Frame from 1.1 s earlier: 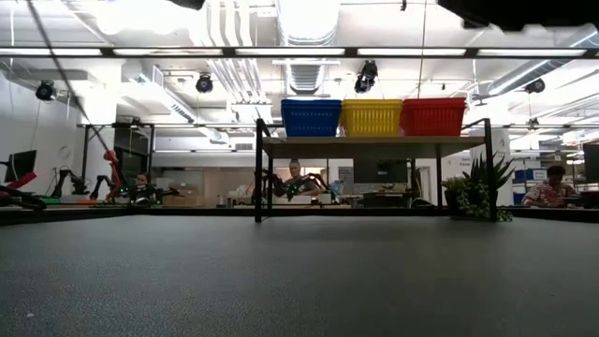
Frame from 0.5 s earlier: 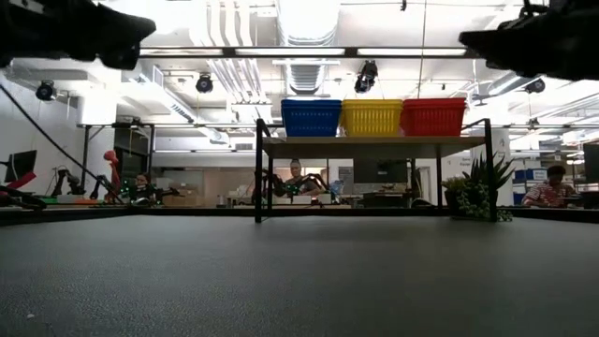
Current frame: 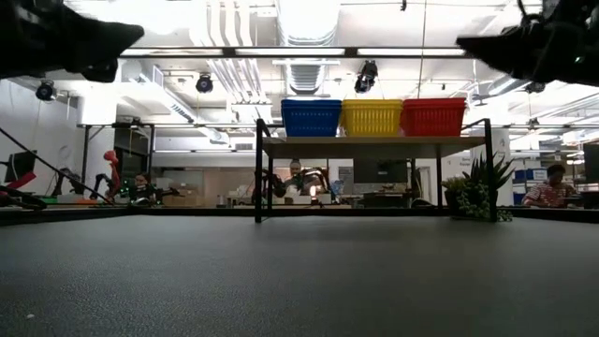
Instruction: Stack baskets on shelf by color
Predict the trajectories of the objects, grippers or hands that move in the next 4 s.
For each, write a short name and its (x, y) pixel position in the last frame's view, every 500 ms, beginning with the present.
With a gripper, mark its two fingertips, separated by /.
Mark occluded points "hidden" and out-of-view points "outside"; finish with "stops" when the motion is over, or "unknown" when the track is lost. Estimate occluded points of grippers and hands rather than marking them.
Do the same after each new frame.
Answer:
left gripper: (142, 28)/(144, 33) (142, 29)/(144, 35) (145, 37)/(147, 43) (147, 46)/(149, 52) (149, 55)/(151, 61) (152, 65)/(153, 71) (154, 85)/(155, 90) (153, 121)/(154, 127) (152, 145)/(153, 151)
right gripper: (458, 38)/(456, 43) (488, 14)/(484, 20) (492, 14)/(489, 20) stops

